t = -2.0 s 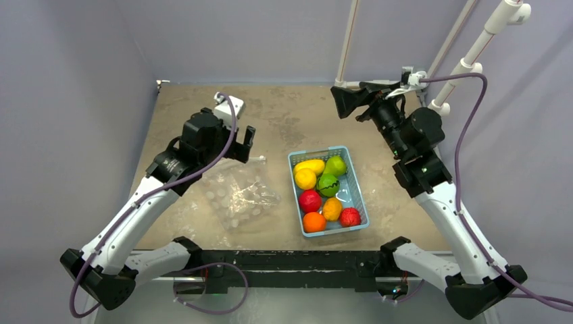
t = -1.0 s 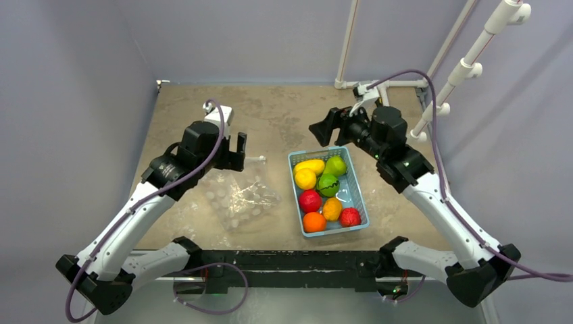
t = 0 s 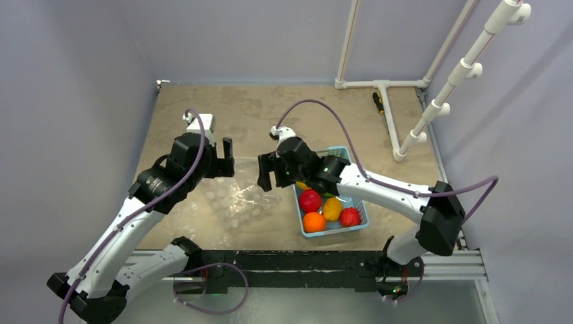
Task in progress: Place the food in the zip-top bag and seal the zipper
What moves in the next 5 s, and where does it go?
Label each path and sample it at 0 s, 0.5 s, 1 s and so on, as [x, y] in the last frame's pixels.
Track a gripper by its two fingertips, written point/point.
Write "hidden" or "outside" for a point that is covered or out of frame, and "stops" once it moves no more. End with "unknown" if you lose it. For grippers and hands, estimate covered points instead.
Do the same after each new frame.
clear zip-top bag: [240, 192] [240, 192] [240, 192] [239, 191] [241, 185] [247, 173] [251, 166] [252, 166] [251, 172] [254, 175] [257, 179]
robot's left gripper: [204, 158]/[233, 160] [199, 159]/[228, 160] [198, 160]/[227, 161] [198, 160]/[227, 161] [198, 159]/[228, 159] [200, 140]/[229, 139] [200, 118]/[228, 116] [210, 113]/[235, 113] [222, 130]/[240, 133] [230, 143]/[241, 147] [221, 146]/[237, 155]
robot's right gripper: [259, 181]/[280, 174] [244, 180]/[267, 172] [242, 193]/[261, 184] [253, 191]/[253, 191] [251, 182]/[251, 182] [261, 173]/[261, 173] [283, 171]/[283, 171] [287, 173]/[287, 173] [286, 176]/[286, 176] [290, 175]/[290, 175] [292, 175]/[292, 175]

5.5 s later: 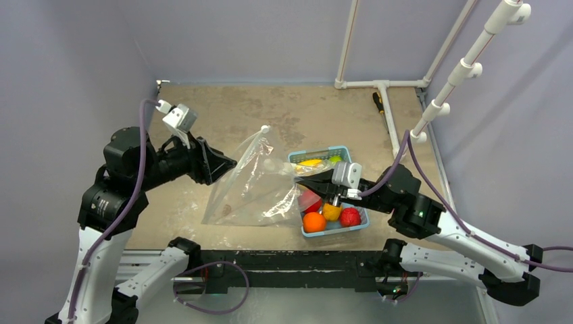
clear zip-top bag: [261, 183] [264, 181] [249, 170] [224, 152] [213, 146] [206, 147] [201, 153] [202, 167] [211, 177] [217, 178] [217, 180]
robot's left gripper: [227, 155]/[236, 161] [235, 162]/[235, 162] [227, 150]/[227, 150] [210, 139]/[210, 139] [196, 133]/[196, 133] [192, 135]/[192, 135] [193, 138]/[193, 138] [195, 142]/[195, 142] [201, 149]/[201, 149] [217, 157]/[217, 157] [216, 160]/[216, 160]
robot's right gripper: [294, 179]/[294, 179] [295, 174]/[295, 174] [291, 171]/[303, 150] [270, 159]/[285, 138] [241, 141]/[259, 127] [217, 134]/[235, 124] [207, 139]/[222, 132] [223, 148]/[223, 148] [252, 160]/[252, 160] [253, 166]/[255, 165] [255, 157]/[266, 154]

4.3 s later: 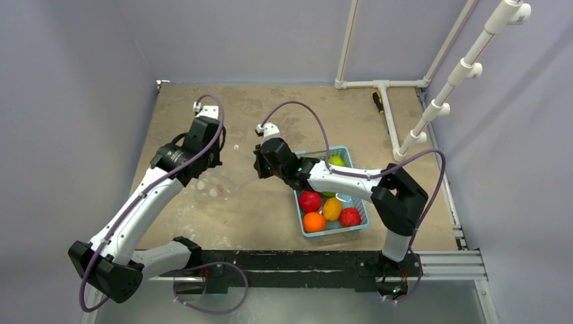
round yellow lemon: hidden hidden [305, 179] [305, 179] [305, 179] [305, 179] [307, 180] [311, 177] [304, 159] [272, 153] [250, 164]
robot's left gripper: [211, 154]/[211, 154] [217, 162]/[217, 162] [218, 162]/[218, 162] [218, 163]/[218, 163] [220, 162]/[220, 162] [221, 163]/[221, 163] stops
robot's right gripper: [255, 164]/[255, 164] [251, 162]/[259, 160] [267, 156]/[284, 153] [288, 165]/[311, 165] [296, 172]/[320, 175] [296, 171]/[319, 173] [298, 175]/[319, 177] [303, 174]/[319, 176] [293, 154]/[310, 155] [266, 152]/[280, 149] [240, 166]/[251, 160]

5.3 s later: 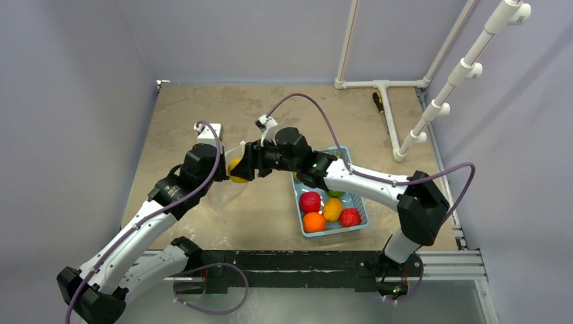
round yellow lemon: [238, 170] hidden hidden [220, 176] stops
small green watermelon: [334, 185] [334, 185] [334, 185] [334, 185] [334, 185] [334, 185] [334, 185] [334, 185] [333, 185] [329, 181] [323, 168]
robot's right gripper: [233, 171]/[245, 165] [227, 171]/[240, 165] [225, 168]/[243, 161] [243, 159]/[262, 154] [274, 159]/[297, 160] [304, 173]/[328, 182] [320, 171]/[344, 182] [324, 178]/[347, 191] [325, 176]/[346, 188] [328, 178]/[339, 184] [318, 159]/[333, 166]

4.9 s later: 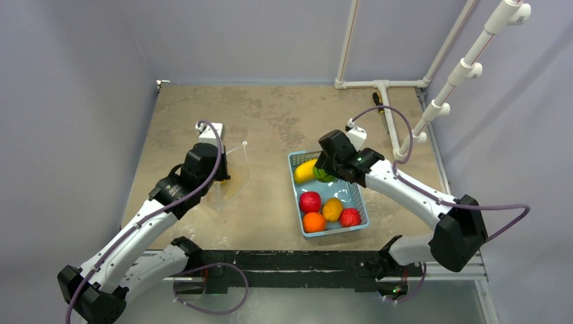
small green watermelon: [325, 171] [297, 161] [263, 158] [240, 171] [234, 179] [219, 182] stops
robot's right gripper: [321, 162]/[335, 170] [300, 149]/[315, 152] [260, 152]/[274, 152] [236, 167]/[250, 165] [231, 173]/[246, 171] [228, 168]/[250, 167] [250, 160]/[273, 161] [283, 179]/[304, 182] [301, 194]/[321, 198] [301, 193]/[323, 198] [296, 196]/[317, 198]

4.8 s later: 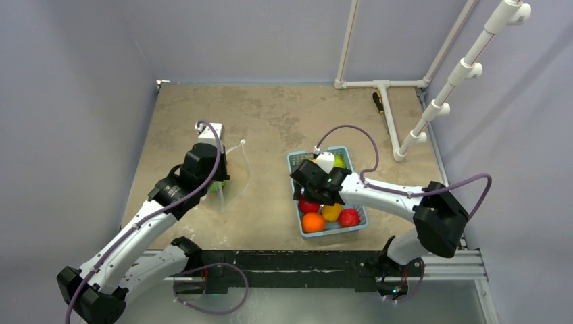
smooth red apple: [309, 203] [299, 203] [296, 199] [289, 181] [269, 165] [244, 170] [237, 176] [230, 173] stops
light blue basket: [327, 192] [318, 193] stops
round orange: [312, 223] [299, 223] [294, 221] stops
oval golden fruit: [331, 210] [320, 213] [316, 214] stops
bumpy red fruit: [349, 218] [336, 225] [331, 226] stops
robot's right gripper: [299, 195]/[320, 199] [289, 193]/[308, 195] [290, 192]/[303, 193] [285, 170]/[299, 172] [265, 153]/[280, 155] [237, 160]/[252, 161] [226, 166]/[245, 166] [227, 161]/[249, 161] [243, 166]/[262, 166] [243, 176]/[258, 176] [247, 179]/[249, 179]

